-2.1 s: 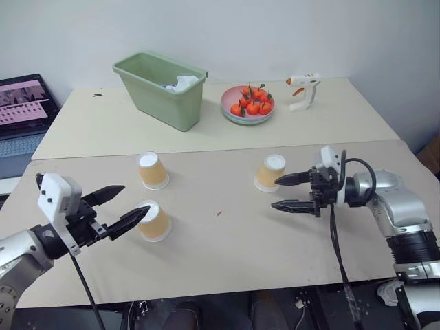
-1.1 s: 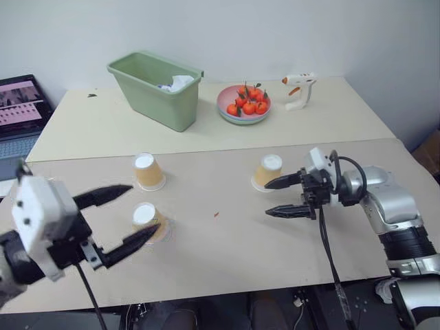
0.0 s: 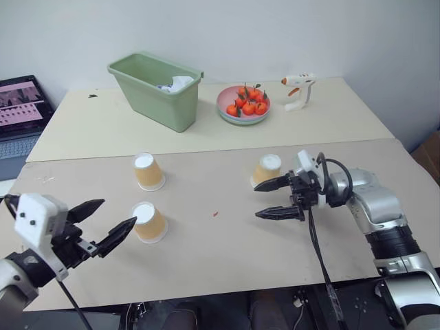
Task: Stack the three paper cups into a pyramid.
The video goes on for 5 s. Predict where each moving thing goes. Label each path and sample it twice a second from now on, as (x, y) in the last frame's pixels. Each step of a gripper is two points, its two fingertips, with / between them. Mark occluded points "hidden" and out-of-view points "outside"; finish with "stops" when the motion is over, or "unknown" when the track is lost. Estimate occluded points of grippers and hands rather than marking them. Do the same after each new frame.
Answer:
tan paper cup: (151, 222) (151, 222) (151, 222) (151, 220) (182, 209) (220, 201) (219, 205) stops
left gripper: (104, 200)/(137, 217) (120, 207)/(148, 223) (135, 203)/(159, 219) (140, 201)/(164, 212) (177, 189)/(196, 205) (219, 180)/(234, 202) (195, 164)/(215, 183) (162, 150)/(189, 164) (129, 172)/(157, 175) (132, 162)/(159, 167) (145, 152)/(168, 158)
right gripper: (254, 189)/(255, 214) (258, 191)/(258, 217) (261, 188)/(260, 213) (262, 187)/(260, 212) (267, 187)/(262, 212) (270, 189)/(264, 214) (270, 189)/(264, 213) (267, 188)/(262, 213) (262, 188)/(259, 213) (265, 190)/(261, 214) (271, 190)/(264, 214)

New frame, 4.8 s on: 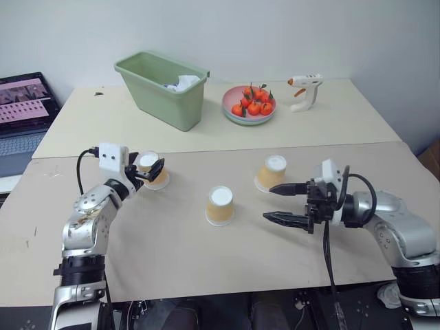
tan paper cup: (152, 171) (162, 172) (186, 182) (189, 197) (189, 205) (187, 214) stops
left gripper: (138, 153)/(164, 158) (156, 151)/(174, 157) (192, 157)/(204, 175) (197, 173)/(208, 191) (197, 181)/(208, 199) (193, 177)/(209, 198) (181, 141)/(204, 163) (176, 165)/(193, 194) (142, 204)/(164, 216) (145, 217)/(150, 220) (160, 225)/(162, 227)
right gripper: (269, 190)/(263, 214) (274, 188)/(267, 212) (274, 188)/(267, 212) (274, 188)/(267, 211) (274, 187)/(267, 211) (275, 185)/(269, 211) (280, 184)/(274, 208) (303, 177)/(295, 198) (299, 179)/(291, 199) (294, 178)/(286, 199) (292, 179)/(284, 199)

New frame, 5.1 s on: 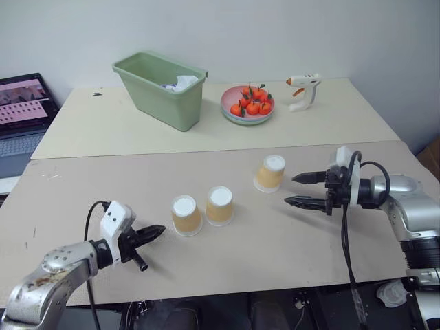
tan paper cup: (269, 173) (269, 173) (269, 173) (269, 173) (267, 173) (265, 173) (261, 173) (248, 175) (229, 179) (210, 184) (199, 190)
left gripper: (164, 226)/(166, 228) (170, 210)/(171, 212) (167, 206)/(169, 208) (164, 202)/(166, 204) (171, 183)/(172, 186) (191, 168)/(192, 171) (194, 177)/(195, 180) (187, 180)/(188, 183) (175, 183)/(176, 185) (162, 186)/(164, 188) (160, 184)/(162, 187)
right gripper: (291, 179)/(284, 199) (294, 179)/(285, 199) (293, 179)/(285, 199) (293, 179)/(285, 199) (293, 175)/(283, 194) (293, 170)/(282, 188) (275, 161)/(262, 179) (255, 156)/(245, 176) (233, 156)/(227, 181) (210, 157)/(210, 186) (194, 163)/(196, 193)

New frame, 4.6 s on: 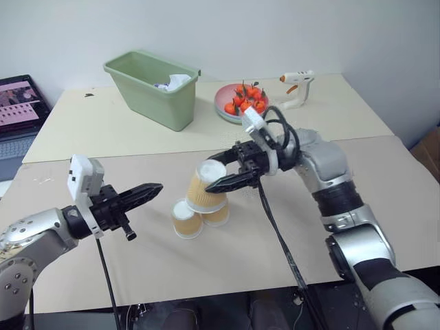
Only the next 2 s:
tan paper cup: (208, 186) (197, 191) (189, 194) stops
left gripper: (162, 184)/(163, 187) (160, 184)/(161, 187) (155, 183)/(157, 186) (137, 177)/(138, 179) (120, 179)/(122, 181)
right gripper: (206, 160)/(205, 190) (191, 164)/(194, 193) (188, 164)/(193, 192) (231, 150)/(232, 172) (259, 153)/(256, 170)

